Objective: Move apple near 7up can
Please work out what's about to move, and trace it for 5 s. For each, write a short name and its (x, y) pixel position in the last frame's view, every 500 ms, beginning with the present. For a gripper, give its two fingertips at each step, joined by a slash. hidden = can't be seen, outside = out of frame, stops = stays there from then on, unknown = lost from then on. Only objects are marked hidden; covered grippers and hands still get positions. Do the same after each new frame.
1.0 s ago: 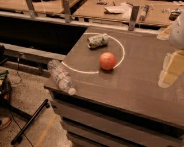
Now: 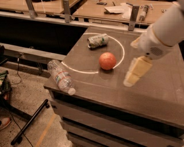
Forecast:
red apple: (108, 61) (108, 61) (108, 61) (108, 61) (108, 61) (108, 61) (108, 61) (108, 60) (108, 59) (112, 46) (113, 38)
robot gripper with yellow fingers: (127, 84)/(132, 45) (115, 81)/(121, 44) (109, 76)/(120, 42) (107, 69)/(121, 44) (107, 67)/(122, 44) (105, 69)/(120, 46) (102, 71)/(117, 51) (101, 69)/(112, 54) (102, 65)/(110, 53) (106, 51)/(114, 40) (107, 42)/(115, 32)

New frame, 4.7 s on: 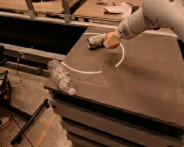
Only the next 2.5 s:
red apple: (112, 40) (114, 37) (115, 38) (113, 43) (111, 45) (111, 45)
robot gripper with yellow fingers: (106, 45)/(114, 34) (107, 41)/(115, 31) (108, 42)/(116, 33) (107, 46)/(114, 38) (105, 49)/(112, 39) (103, 53)/(115, 40)

